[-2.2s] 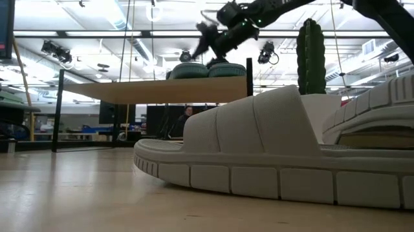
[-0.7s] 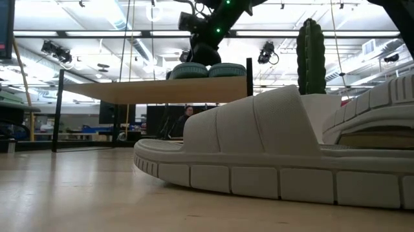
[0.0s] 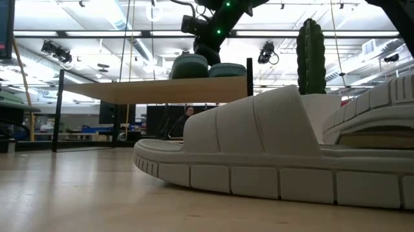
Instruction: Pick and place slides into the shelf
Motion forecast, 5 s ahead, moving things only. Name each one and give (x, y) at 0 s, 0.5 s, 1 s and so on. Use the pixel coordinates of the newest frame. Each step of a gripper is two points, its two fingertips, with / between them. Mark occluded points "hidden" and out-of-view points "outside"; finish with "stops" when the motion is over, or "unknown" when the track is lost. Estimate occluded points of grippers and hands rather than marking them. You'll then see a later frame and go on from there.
white slide sandal: (292, 155) (292, 155) (292, 155) (292, 155) (292, 155) (292, 155) (292, 155) (292, 155) (292, 155) (288, 155) (283, 147)
robot's left gripper: outside outside outside outside outside outside outside (90, 30)/(87, 21) (81, 31)/(76, 19) stops
robot's right gripper: (188, 67)/(188, 67) (190, 68)/(190, 68) (189, 70)/(191, 67) (210, 35)/(214, 37) (270, 7)/(270, 11) outside outside outside (302, 20)/(256, 38) (297, 106)/(253, 90) (256, 116)/(235, 106)

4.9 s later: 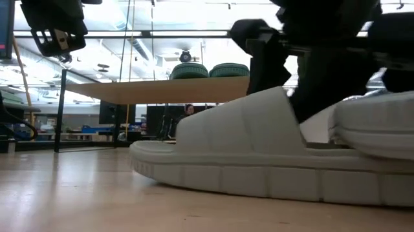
white slide sandal: (285, 155) (272, 94) (210, 12) hidden hidden hidden hidden hidden hidden hidden hidden
white slide sandal: (387, 130) (356, 53) (360, 29) (365, 20) hidden hidden hidden (306, 3) (279, 0) hidden hidden
robot's left gripper: (81, 30)/(78, 17) (76, 27)/(73, 13) (72, 22)/(69, 10) (74, 22)/(71, 11) (82, 27)/(80, 13) (86, 28)/(84, 15) (88, 28)/(86, 16) (88, 29)/(86, 17) (88, 29)/(86, 18) (89, 29)/(87, 18) (93, 29)/(91, 19)
robot's right gripper: (262, 117)/(237, 104) (211, 74)/(211, 74) outside outside outside outside outside outside outside outside outside

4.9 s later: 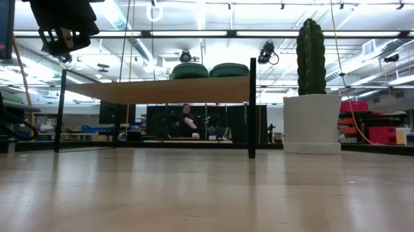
white slide sandal: hidden hidden hidden hidden hidden hidden (245, 18) (267, 92) (258, 136) (243, 153) (245, 153)
white slide sandal: hidden hidden hidden (371, 13) (341, 3) (343, 12) (376, 40) (349, 68) (349, 107) (362, 110) (360, 112)
robot's left gripper: (93, 30)/(91, 18) (93, 29)/(91, 18) (92, 31)/(90, 20) (92, 31)/(90, 20) (90, 35)/(88, 24) (90, 34)/(88, 24) (89, 33)/(87, 23) (51, 17)/(47, 5) (40, 12)/(36, 1) (54, 18)/(50, 8) (60, 21)/(57, 10)
robot's right gripper: outside outside outside outside outside outside outside (207, 80)/(207, 80) (202, 95)/(202, 96) (229, 77)/(213, 86) (340, 50)/(302, 67)

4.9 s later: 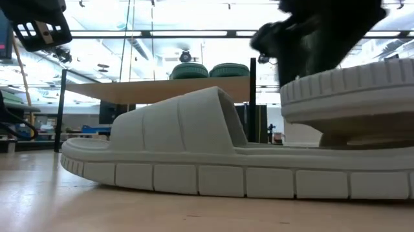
white slide sandal: (362, 111) (352, 115) (342, 118) (340, 126) (339, 131) (336, 142) (336, 143) (336, 90) (342, 13) hidden hidden
robot's left gripper: (59, 20)/(55, 10) (65, 26)/(62, 15) (56, 30)/(51, 17) (54, 34)/(48, 20) (52, 40)/(46, 26) (37, 34)/(28, 19) (27, 32)/(16, 15) (36, 33)/(27, 18) (67, 37)/(62, 25) (118, 4)/outside outside
robot's right gripper: (311, 63)/(279, 78) outside/(401, 16) outside/(387, 71) (390, 82)/(352, 73) (402, 94)/(356, 85) (385, 147)/(341, 124) (354, 138)/(351, 136) (350, 43)/(350, 43) outside outside outside

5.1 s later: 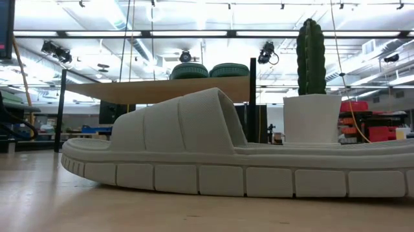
white slide sandal: hidden hidden hidden hidden hidden hidden hidden hidden hidden (163, 8) (151, 27)
robot's left gripper: outside outside outside outside outside outside outside outside outside outside (125, 30)/(128, 26)

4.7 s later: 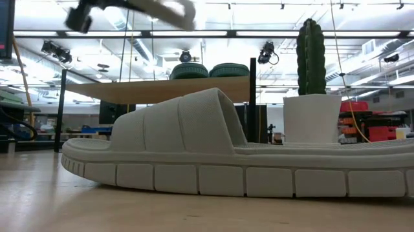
white slide sandal: (163, 8) (143, 40) (134, 51) (137, 50) (143, 48) (148, 46) (146, 50) (143, 53) stops
robot's left gripper: (144, 10)/(146, 5) (118, 40)/(121, 36) (110, 47)/(114, 43) (110, 50)/(113, 46) (116, 46)/(120, 43) (130, 38)/(133, 34) (127, 43)/(130, 39) (125, 51)/(128, 47) (121, 53)/(125, 49) (124, 51)/(127, 47) (126, 49)/(129, 45)

